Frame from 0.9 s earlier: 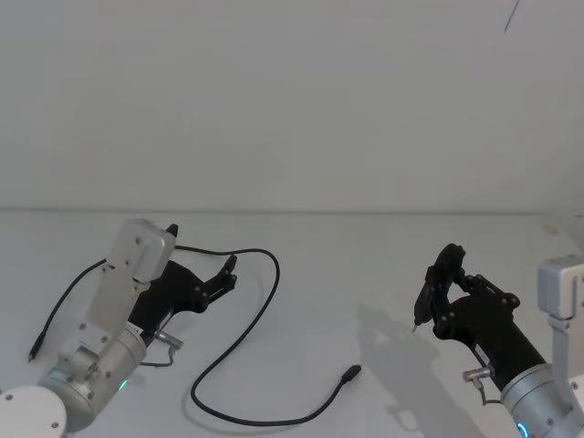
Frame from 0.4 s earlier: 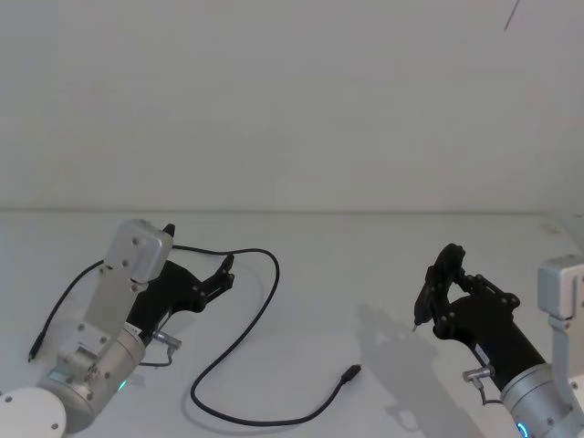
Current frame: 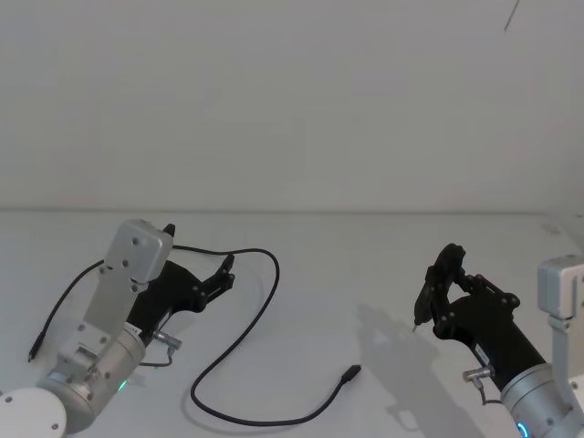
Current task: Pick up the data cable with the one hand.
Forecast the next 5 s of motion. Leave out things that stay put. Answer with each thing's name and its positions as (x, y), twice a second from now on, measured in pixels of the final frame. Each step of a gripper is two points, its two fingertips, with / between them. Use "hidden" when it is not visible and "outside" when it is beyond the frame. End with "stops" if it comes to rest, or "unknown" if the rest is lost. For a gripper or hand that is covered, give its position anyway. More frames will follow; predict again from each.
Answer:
left gripper: (172, 225)/(232, 255) (186, 225)/(244, 260) (211, 244)/(261, 287) (225, 270)/(266, 323) (239, 297)/(272, 359) (253, 318)/(280, 386) (265, 333)/(293, 400) (273, 347)/(300, 412) (277, 356)/(303, 417) (280, 364)/(303, 417) (283, 373)/(299, 409)

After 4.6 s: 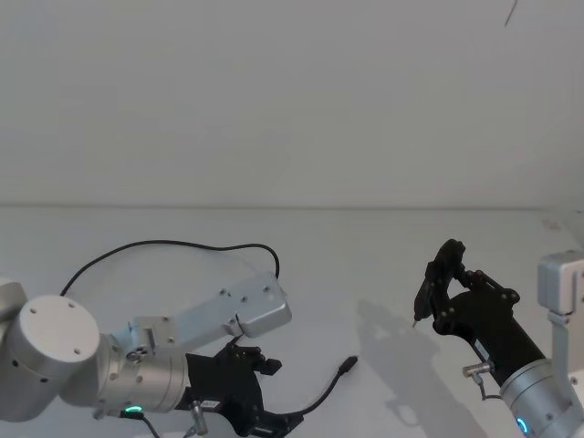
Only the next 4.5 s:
black data cable: (210, 319) (207, 316) (205, 314) (208, 303) (210, 292) (210, 288) stops
black electric screwdriver: (439, 278) (439, 280) (439, 282) (438, 278) (437, 254) (434, 225) (425, 226) (417, 227) (412, 230) (413, 234)
left gripper: (280, 365)/(303, 417) (284, 375)/(298, 407) (288, 386)/(292, 396) (295, 367)/(297, 373) (296, 343)/(297, 350) (296, 336)/(297, 343) stops
right gripper: (437, 265)/(454, 264) (437, 266)/(454, 265) (437, 268)/(454, 267) (436, 264)/(454, 264) (435, 241)/(453, 241) (432, 213)/(451, 212) (424, 213)/(443, 213) (417, 214)/(435, 214) (413, 216)/(430, 216) (413, 220)/(431, 220)

